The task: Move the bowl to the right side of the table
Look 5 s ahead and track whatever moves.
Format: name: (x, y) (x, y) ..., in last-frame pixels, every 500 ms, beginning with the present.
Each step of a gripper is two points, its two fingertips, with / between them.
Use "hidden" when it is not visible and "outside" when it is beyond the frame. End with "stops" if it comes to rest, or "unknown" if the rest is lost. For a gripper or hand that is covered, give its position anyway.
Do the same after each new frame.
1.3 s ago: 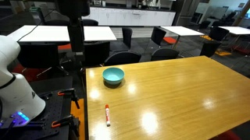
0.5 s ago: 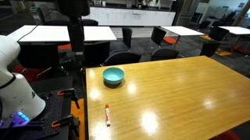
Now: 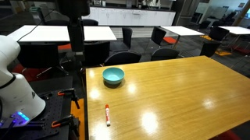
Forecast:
gripper: (83, 60)/(82, 46) (85, 59)/(84, 45) (96, 58)/(93, 46) (108, 59)/(102, 49) (111, 59)/(103, 51) (114, 58)/(106, 52) (117, 62)/(108, 57) (116, 64)/(108, 59) (120, 66)/(112, 60) (123, 71)/(115, 65) (121, 75)/(114, 69)

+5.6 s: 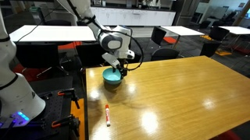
teal bowl: (113, 76) (113, 76) (113, 76) (116, 76) (120, 75) (124, 77) (128, 80) (132, 84) (134, 89) (137, 95) (138, 97)
gripper: (122, 79)/(114, 73) (125, 81)/(118, 74) (125, 82)/(121, 77) (124, 80)/(124, 79) (127, 80)/(127, 80) (129, 83)/(129, 83) (132, 88)/(132, 88) (135, 92)/(134, 92) (135, 98)/(135, 98) (135, 105)/(135, 105) (134, 109)/(134, 107)

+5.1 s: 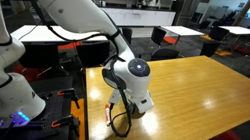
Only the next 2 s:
gripper: (134, 109)/(134, 106) (131, 111)/(134, 100) (122, 107)/(128, 93) (121, 92)/(125, 78) (121, 75)/(121, 64)

